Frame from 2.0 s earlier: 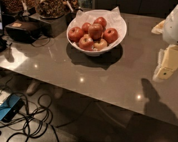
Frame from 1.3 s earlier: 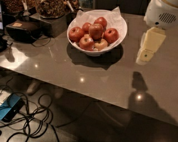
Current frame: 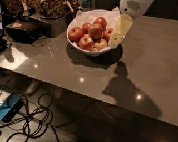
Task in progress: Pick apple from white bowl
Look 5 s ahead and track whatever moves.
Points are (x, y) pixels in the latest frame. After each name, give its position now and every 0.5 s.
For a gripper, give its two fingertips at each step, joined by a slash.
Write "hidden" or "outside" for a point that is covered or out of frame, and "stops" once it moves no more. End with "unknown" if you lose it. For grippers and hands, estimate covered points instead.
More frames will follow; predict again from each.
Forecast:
yellow-fingered robot gripper: (112, 47)/(122, 8) (112, 46)/(123, 7) (108, 42)/(121, 6) (101, 38)/(117, 5) (98, 34)/(115, 4) (96, 32)/(110, 6) (94, 30)/(107, 8) (92, 30)/(105, 10) (92, 31)/(103, 12) (91, 31)/(103, 14) (90, 33)/(102, 14)

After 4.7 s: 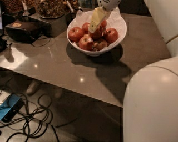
yellow-fingered robot gripper: (92, 32)/(103, 14) (90, 33)/(102, 16) (93, 32)/(102, 20) (92, 33)/(102, 20) (92, 34)/(102, 21) (89, 35)/(102, 18) (91, 34)/(102, 20) (92, 34)/(102, 21) (92, 34)/(101, 22) (93, 32)/(101, 22) (93, 33)/(101, 22)

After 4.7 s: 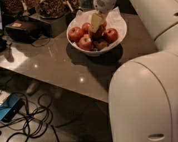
yellow-fingered robot gripper: (93, 32)/(100, 22) (93, 33)/(101, 23) (92, 35)/(101, 23) (92, 36)/(101, 24) (91, 36)/(101, 24) (91, 37)/(100, 25) (92, 37)/(100, 25) (91, 37)/(100, 25) (92, 37)/(99, 27) (92, 37)/(99, 26) (92, 36)/(100, 25)

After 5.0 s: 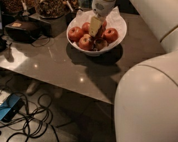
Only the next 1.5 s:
red apple: (96, 30) (93, 27) (90, 25) (88, 23)
yellow-fingered robot gripper: (92, 36)/(100, 25) (89, 33)/(97, 22) (86, 30)/(94, 19) (85, 27)/(93, 17)

